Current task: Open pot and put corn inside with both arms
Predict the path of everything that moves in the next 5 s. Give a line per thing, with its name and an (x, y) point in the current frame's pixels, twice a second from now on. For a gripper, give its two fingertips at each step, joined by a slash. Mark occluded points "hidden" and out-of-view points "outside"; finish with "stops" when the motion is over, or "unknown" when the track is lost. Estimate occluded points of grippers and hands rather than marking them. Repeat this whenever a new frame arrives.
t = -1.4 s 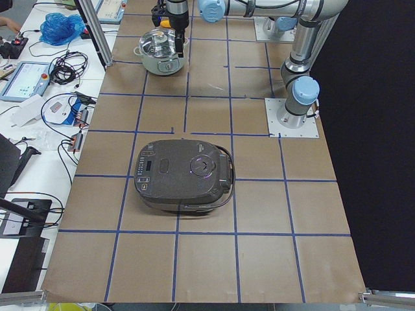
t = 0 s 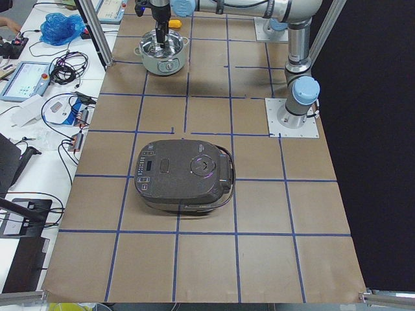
glass pot lid: (161, 43) (161, 43) (161, 43) (161, 42) (160, 40) (155, 50) (150, 61) (151, 84) (154, 113) stops
yellow corn cob: (171, 24) (171, 24) (171, 24) (171, 23) hidden hidden hidden hidden (165, 50) hidden hidden
left gripper: (162, 48)/(162, 39) (154, 43)/(155, 35) (156, 41)/(156, 36) (158, 39)/(158, 35) (158, 36)/(158, 33) (153, 47)/(153, 43) (148, 57)/(148, 53) (149, 81)/(149, 77) (152, 110)/(152, 106) (151, 109)/(151, 101) (164, 86)/(164, 77)
right gripper: outside outside outside outside outside outside outside outside (163, 50)/(163, 46) (169, 31)/(169, 24) outside

